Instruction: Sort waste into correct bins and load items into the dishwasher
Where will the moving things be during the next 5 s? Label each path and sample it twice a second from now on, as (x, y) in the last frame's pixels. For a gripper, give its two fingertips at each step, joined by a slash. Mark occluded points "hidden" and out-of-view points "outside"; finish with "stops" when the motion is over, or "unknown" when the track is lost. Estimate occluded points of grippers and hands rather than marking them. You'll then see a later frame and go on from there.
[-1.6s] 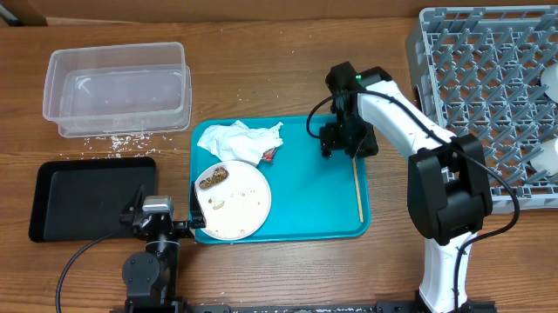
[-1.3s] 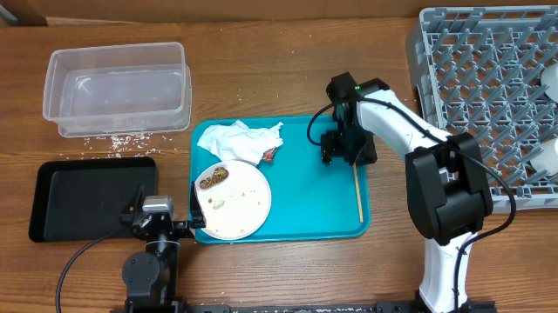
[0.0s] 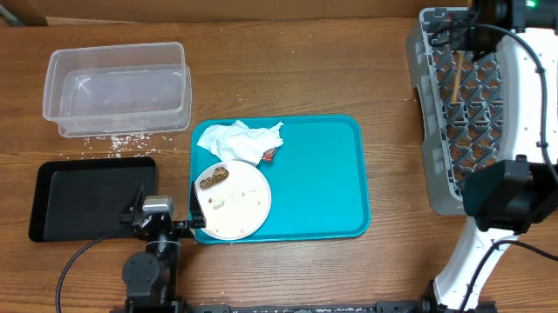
wooden chopstick: (460, 56) (456, 67) (439, 84) stops
robot's left gripper: (144, 186)/(191, 183) (144, 186)/(191, 183) (144, 186)/(191, 183) (144, 186)/(191, 183) (144, 186)/(191, 183) (144, 186)/(192, 183) (159, 183)/(203, 183) (187, 173)/(223, 190) (183, 125)/(225, 128) (220, 122)/(264, 124) (224, 133)/(264, 135)
robot's right gripper: (467, 36)/(467, 36) (449, 56)/(453, 56) (417, 70)/(450, 78) (385, 90)/(421, 100) (367, 94)/(409, 96) (429, 84)/(474, 96) (452, 78)/(496, 94) stops

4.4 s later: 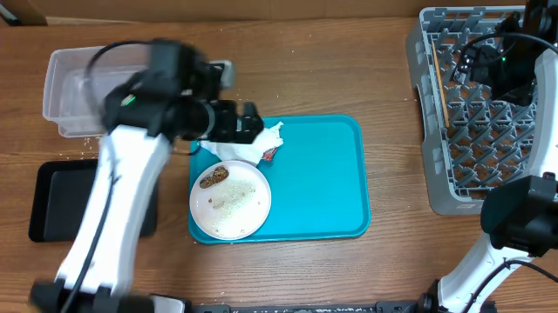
large white napkin: (237, 142) (237, 142) (237, 142) (236, 144) (239, 135) (221, 98) (162, 69) (119, 59) (112, 75) (105, 91) (103, 96)
robot's left gripper: (220, 126)/(262, 126) (222, 127)/(263, 130) (224, 142)/(247, 144) (232, 146)/(232, 146) (238, 127)/(238, 127) (216, 92)/(216, 92) (123, 47)/(123, 47) (103, 73)/(124, 62) (115, 74)/(138, 62) (221, 86)/(244, 84) (245, 120)/(268, 126)

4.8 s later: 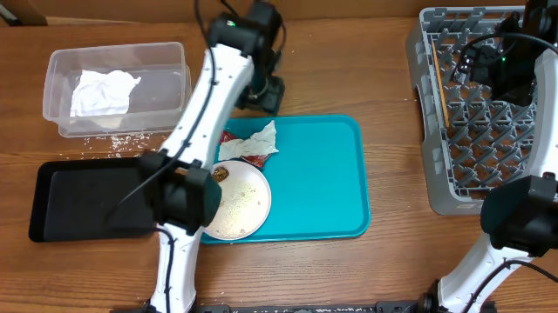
small white napkin: (249, 143) (250, 143) (251, 144) (196, 95) (135, 52) (145, 92) (145, 92) hidden (145, 92) stops
robot's left gripper: (246, 107)/(271, 113) (247, 136)/(268, 142) (259, 141)/(259, 141) (248, 76)/(248, 76) (126, 51)/(127, 50) (115, 80)/(134, 65) (153, 87)/(176, 75) (179, 132)/(207, 120) (217, 139)/(234, 126) (220, 144)/(235, 132) (241, 150)/(255, 141)

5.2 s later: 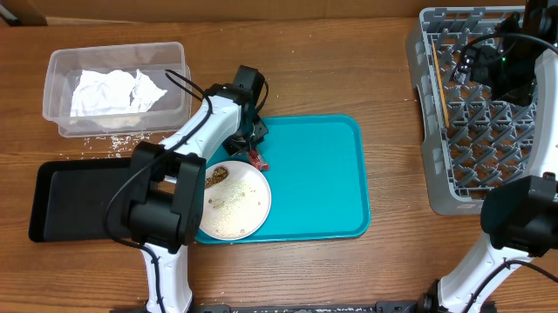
red wrapper: (251, 152) (230, 127) (174, 90) (141, 85) (146, 78) hidden (146, 78) stops
brown food piece: (214, 178) (214, 178) (214, 178) (214, 178) (214, 178) (214, 178) hidden hidden hidden (212, 178) (203, 173)
robot's left gripper: (244, 148)/(251, 143) (223, 113)/(223, 113) (138, 47)/(138, 47) (103, 89)/(114, 73) (151, 87)/(163, 71) (201, 108)/(220, 98) (251, 168)/(270, 165) (264, 190)/(280, 188) (261, 198)/(272, 196) (269, 196)/(269, 196) (258, 196)/(258, 196)

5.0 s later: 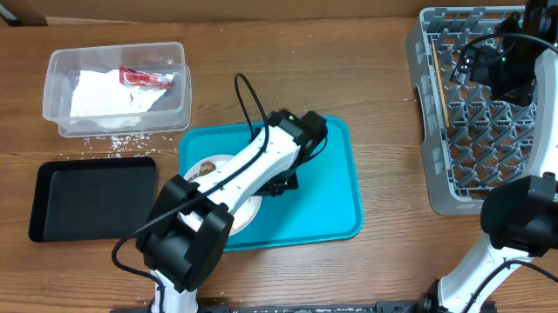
white plate: (221, 195) (192, 175) (137, 165) (119, 166) (118, 166) (107, 168) (95, 170) (93, 163) (89, 159) (102, 164) (159, 164)
brown food piece: (202, 173) (170, 156) (123, 151) hidden (100, 177) (92, 199) (85, 221) stops
white rice: (224, 200) (196, 181) (144, 172) (123, 181) (119, 194) (114, 202) (108, 210) stops
robot's left gripper: (259, 193)/(259, 193) (247, 168)/(247, 168) (170, 140)/(170, 140) (145, 139)/(145, 139) (123, 133)/(123, 133) (95, 137)/(95, 137) (80, 140)/(80, 140) (77, 135)/(77, 134) (73, 132)/(73, 132) (81, 142)/(81, 141) (199, 130)/(199, 129)

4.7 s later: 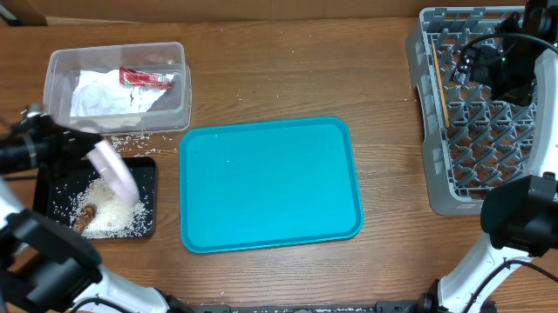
white plate: (110, 167) (192, 163) (263, 160) (266, 167) (264, 170) (264, 170) (264, 170) (264, 170) (264, 170) (343, 92) (435, 33)
robot's left gripper: (107, 137)/(107, 137) (249, 136)/(249, 136) (306, 161)/(306, 161) (297, 167)/(315, 169) (192, 103)/(224, 93) (27, 134)/(66, 91) (14, 141)/(51, 96) stops
robot's right gripper: (452, 79)/(496, 95) (451, 79)/(496, 95) (452, 79)/(496, 95) (452, 79)/(496, 95) (452, 79)/(496, 95) (440, 70)/(479, 89) (323, 107)/(357, 110) (291, 160)/(313, 158) (299, 171)/(307, 172) (335, 142)/(335, 142) (503, 52)/(503, 52)

